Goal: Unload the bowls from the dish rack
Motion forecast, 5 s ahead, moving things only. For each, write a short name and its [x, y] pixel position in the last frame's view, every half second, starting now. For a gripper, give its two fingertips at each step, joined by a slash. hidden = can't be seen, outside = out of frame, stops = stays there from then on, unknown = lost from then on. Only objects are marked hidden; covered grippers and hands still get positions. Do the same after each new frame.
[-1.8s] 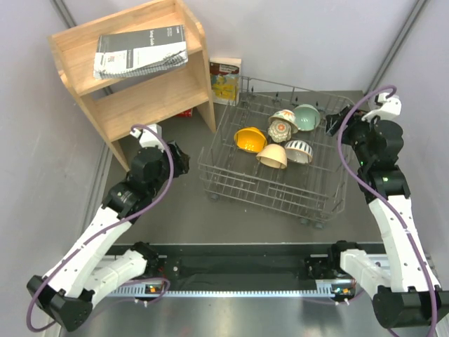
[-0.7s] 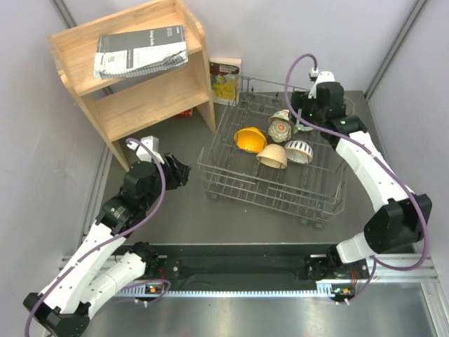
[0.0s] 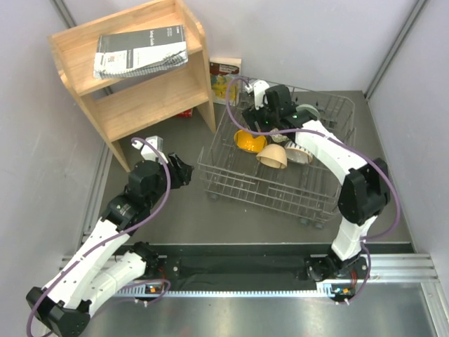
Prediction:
yellow bowl: [250, 140] [250, 140] [251, 139] [252, 136] [252, 130] [249, 115] [230, 124] [239, 124] [249, 119] [218, 137] [206, 143]
robot's left gripper: [180, 168]/[192, 166] [181, 168]/[193, 167] [182, 169]/[194, 167] [182, 169]/[194, 167] [183, 169]/[195, 168] [175, 167]/[187, 164] [155, 159]/[172, 154] [150, 157]/[168, 152] [164, 154]/[185, 151] [179, 147]/[199, 149] [178, 148]/[198, 149]
robot's right gripper: [249, 129]/[266, 118] [245, 132]/[260, 121] [248, 136]/[259, 128] [261, 132]/[262, 131] [262, 125]/[264, 124] [267, 105]/[269, 104] [233, 122]/[234, 121] [269, 113]/[270, 113] [251, 116]/[252, 115] [226, 132]/[227, 131] [210, 138]/[211, 137]

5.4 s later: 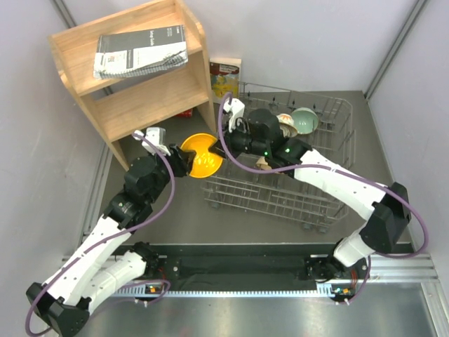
yellow bowl: [201, 155] [198, 148] [187, 149] [180, 161] [183, 173] [183, 178] [182, 179] [180, 182] stops
robot's left gripper: [184, 151]/[193, 151] [190, 146]/[193, 146] [168, 146]/[171, 146] [170, 169]/[172, 168] [171, 178]/[172, 177] [176, 184]/[178, 183] [167, 189]/[176, 184] [162, 188]/[176, 179] [152, 179]/[167, 168] stops
robot's right gripper: [209, 149]/[210, 148] [208, 155]/[218, 147] [223, 142]/[240, 132] [257, 127]/[277, 121] [269, 129]/[289, 124] [270, 139]/[290, 133] [271, 134]/[291, 129] [271, 136]/[292, 131] [268, 149]/[290, 142] [266, 166]/[288, 158] [270, 171]/[290, 163]

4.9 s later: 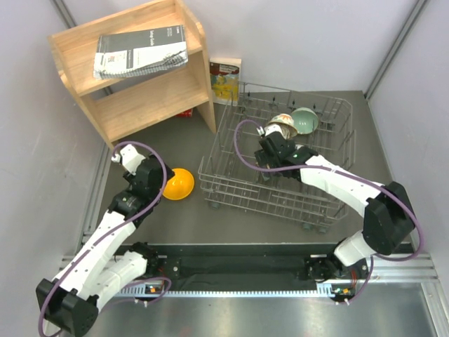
robot's left gripper: [150, 177]/[164, 166] [150, 178]/[165, 167] [155, 178]/[169, 168] [158, 179]/[172, 170] [160, 179]/[174, 170] [160, 179]/[175, 170] [162, 179]/[176, 170] stops
robot's right gripper: [270, 171]/[290, 163] [272, 168]/[290, 159] [278, 162]/[287, 157] [284, 160]/[287, 159] [286, 160]/[287, 159] [280, 134]/[290, 130] [270, 148]/[290, 137] [264, 159]/[282, 146] [266, 158]/[284, 146] [271, 156]/[282, 148] [276, 155]/[284, 150]

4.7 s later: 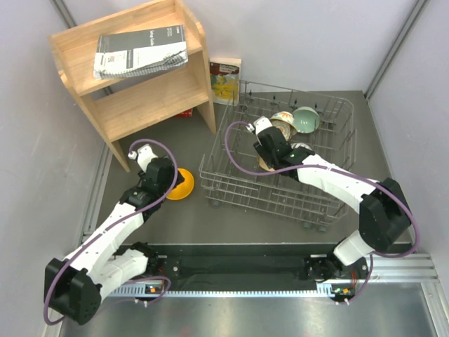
beige bowl: [273, 160] [273, 160] [272, 160] [272, 161] [272, 161] [271, 160] [271, 159] [273, 162] [274, 162] [269, 138] [267, 125]
robot's right gripper: [272, 155]/[282, 149] [277, 154]/[284, 150] [280, 152]/[281, 152] [279, 153]/[284, 151] [274, 154]/[286, 146] [283, 152]/[284, 151] [284, 153]/[284, 153] [286, 157]/[287, 157] [287, 159]/[288, 158] [284, 125]/[285, 124] [284, 119]/[284, 118]

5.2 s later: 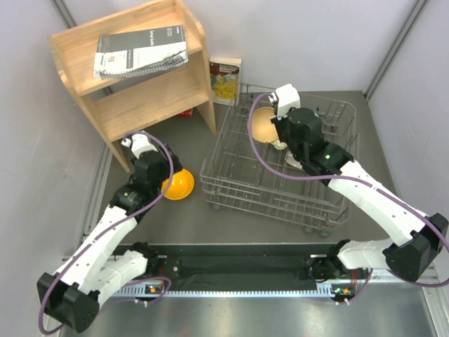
beige bowl: [267, 125] [250, 136] [238, 142] [230, 139] [227, 141] [220, 140] [196, 137] [179, 157] [177, 170] [179, 183] [175, 182]
robot's left gripper: [159, 165]/[176, 157] [189, 139]/[204, 140] [201, 137]/[214, 140] [215, 147]/[228, 151] [215, 142]/[217, 142] [212, 140]/[212, 140] [174, 135]/[174, 135] [164, 170]/[165, 170] [163, 180]/[164, 180] [165, 189]/[167, 189] [151, 175]/[166, 169]
robot's right gripper: [283, 118]/[283, 117] [263, 128]/[264, 128] [254, 139]/[255, 138] [243, 129]/[244, 128] [241, 133]/[242, 133] [234, 137]/[247, 130] [258, 129]/[273, 123] [274, 136]/[288, 132] [278, 134]/[294, 131] [288, 128]/[310, 126] [292, 147]/[315, 146]

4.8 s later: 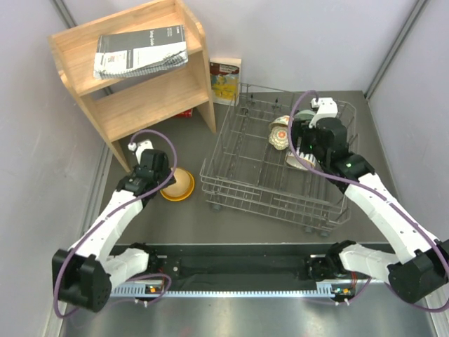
white bowl with dark stripes: [300, 159] hidden hidden hidden hidden hidden hidden [296, 132] [275, 136] [259, 139] [252, 139]
robot's left gripper: [155, 183]/[169, 177] [152, 174]/[165, 168] [153, 176]/[166, 170] [156, 178]/[169, 173] [161, 179]/[173, 174] [163, 178]/[175, 174] [165, 178]/[176, 174] [165, 168]/[179, 164] [176, 136]/[191, 134] [215, 132]/[229, 138] [221, 134]/[235, 140]
robot's right gripper: [291, 135]/[314, 134] [288, 160]/[311, 155] [299, 160]/[322, 154] [297, 160]/[314, 153] [311, 153]/[312, 153] [308, 151]/[310, 150] [314, 144]/[315, 143] [317, 129]/[319, 129] [293, 129]/[295, 129] [273, 135]/[274, 135] [266, 135]/[267, 134]

